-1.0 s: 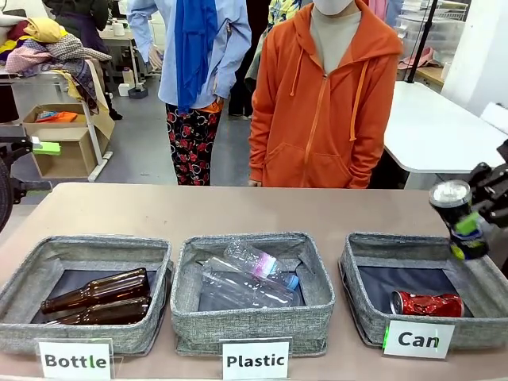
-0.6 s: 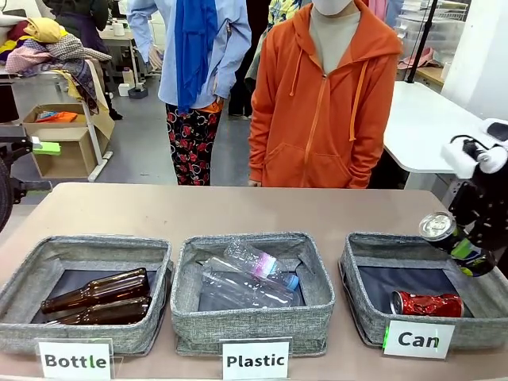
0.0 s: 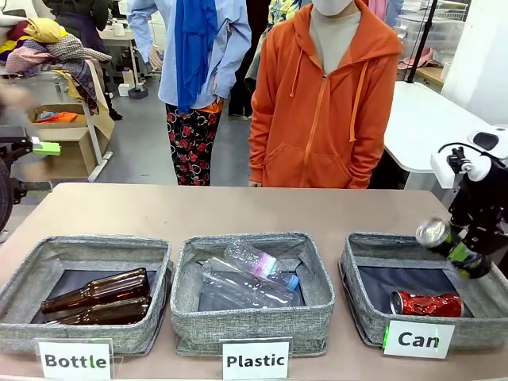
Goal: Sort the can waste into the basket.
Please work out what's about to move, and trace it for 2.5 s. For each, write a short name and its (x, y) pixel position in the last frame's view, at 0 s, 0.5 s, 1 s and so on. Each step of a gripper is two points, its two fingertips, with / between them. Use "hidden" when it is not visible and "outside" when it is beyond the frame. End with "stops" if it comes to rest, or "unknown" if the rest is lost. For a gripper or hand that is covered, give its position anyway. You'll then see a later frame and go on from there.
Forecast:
black and green can: (453, 248) (418, 267) (410, 271) stops
robot's right gripper: (445, 228)/(459, 260) (444, 229)/(459, 260) (434, 226)/(443, 251) (401, 196)/(398, 187) (394, 184)/(392, 156) (393, 188)/(390, 161)

